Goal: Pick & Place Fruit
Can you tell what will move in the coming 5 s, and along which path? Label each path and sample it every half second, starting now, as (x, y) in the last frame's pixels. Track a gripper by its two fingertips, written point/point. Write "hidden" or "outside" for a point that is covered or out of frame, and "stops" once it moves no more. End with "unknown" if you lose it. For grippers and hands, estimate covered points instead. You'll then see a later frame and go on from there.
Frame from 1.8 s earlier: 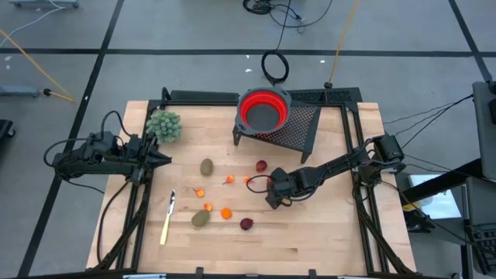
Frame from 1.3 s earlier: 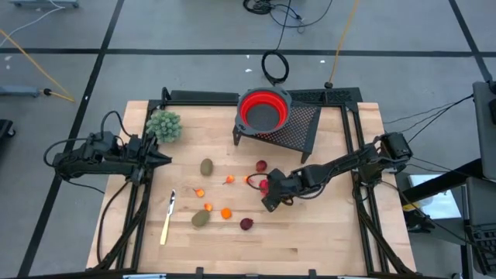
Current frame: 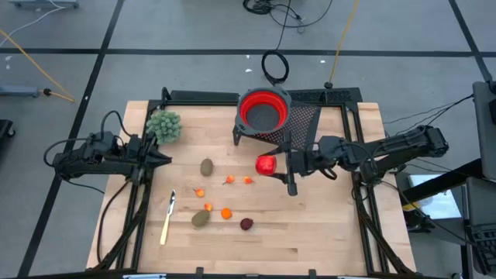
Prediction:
red-orange mango: (266, 165) (273, 170) (281, 175) (290, 181) (301, 187) (281, 157) (277, 124) (274, 107) (270, 95) (269, 97) (268, 102)
robot's right gripper: (260, 173)/(259, 157) (260, 171)/(259, 155) (270, 184)/(265, 167) (293, 199)/(281, 183) (302, 202)/(289, 187) (260, 159)/(260, 146) (267, 126)/(275, 117) (271, 104)/(281, 96) (265, 100)/(273, 94) (260, 111)/(266, 105) (263, 113)/(270, 107)

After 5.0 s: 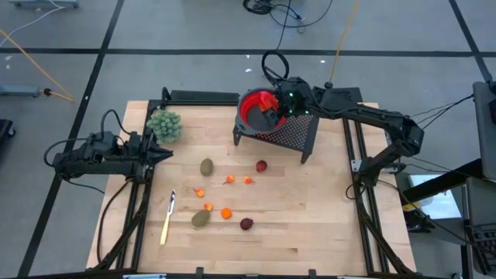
red-orange mango: (268, 102) (266, 106) (264, 106) (263, 112) (262, 117) stops
robot's left gripper: (174, 154)/(174, 155) (174, 154)/(174, 155) (174, 154)/(174, 155) (174, 154)/(174, 155) (174, 154)/(174, 155) (174, 154)/(174, 155) (174, 154)/(174, 155) (174, 154)/(174, 155) (184, 154)/(184, 155) (208, 159)/(208, 160) (217, 164)/(217, 165)
robot's right gripper: (263, 113)/(270, 107) (261, 117)/(268, 112) (261, 118)/(267, 111) (259, 118)/(267, 110) (259, 120)/(264, 113) (263, 123)/(263, 122) (267, 132)/(267, 132) (283, 147)/(283, 147) (306, 149)/(306, 149) (318, 157)/(318, 157) (325, 166)/(325, 166)

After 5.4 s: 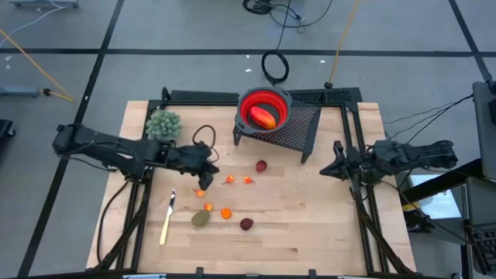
robot's left gripper: (219, 170)/(219, 171) (219, 177)/(219, 177) (214, 165)/(215, 165) (211, 163)/(211, 163) (210, 163)/(211, 163) (205, 158)/(214, 162) (199, 160)/(211, 164) (199, 163)/(211, 165) (202, 166)/(214, 169) stops

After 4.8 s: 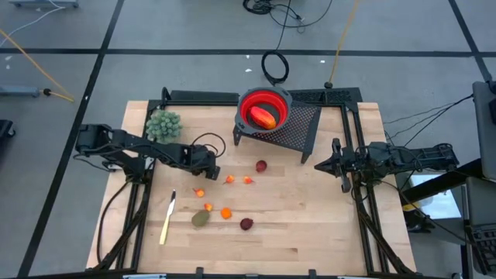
brown kiwi: hidden hidden hidden (222, 152) (217, 149) (201, 156) (188, 151) (176, 141) (178, 129) (216, 127) (225, 115)
robot's left gripper: (201, 169)/(213, 173) (202, 167)/(213, 171) (206, 167)/(214, 171) (227, 151)/(230, 159) (225, 144)/(224, 157) (210, 150)/(204, 165) (205, 153)/(198, 169) (186, 132)/(177, 147) (188, 124)/(181, 137) (222, 127)/(224, 134) (222, 114)/(229, 123)

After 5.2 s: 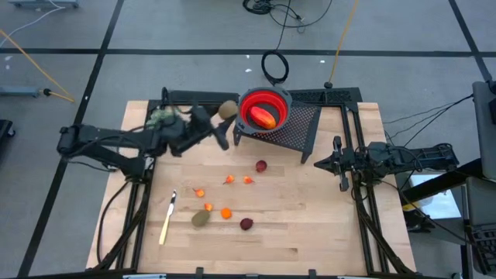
brown kiwi: (228, 110) (243, 106) (259, 102) (260, 106) (258, 113) (257, 117) (259, 120) (261, 122) (265, 122) stops
robot's left gripper: (230, 103)/(238, 113) (256, 94)/(262, 106) (264, 96)/(267, 107) (262, 107)/(263, 118) (258, 112)/(259, 123) (258, 112)/(259, 123) (257, 113)/(258, 124) (257, 110)/(258, 123) (250, 122)/(252, 131) (239, 156)/(239, 160) (228, 182)/(229, 182)

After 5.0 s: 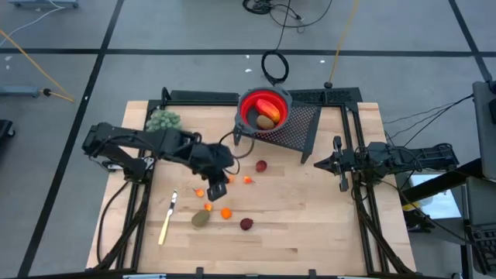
robot's left gripper: (228, 182)/(229, 182) (210, 206)/(210, 206) (200, 216)/(200, 216) (198, 215)/(199, 216) (193, 212)/(202, 222) (192, 211)/(203, 224) (192, 213)/(203, 225) (191, 213)/(201, 225) (192, 210)/(202, 222) (194, 216)/(202, 227) (194, 218)/(200, 225)

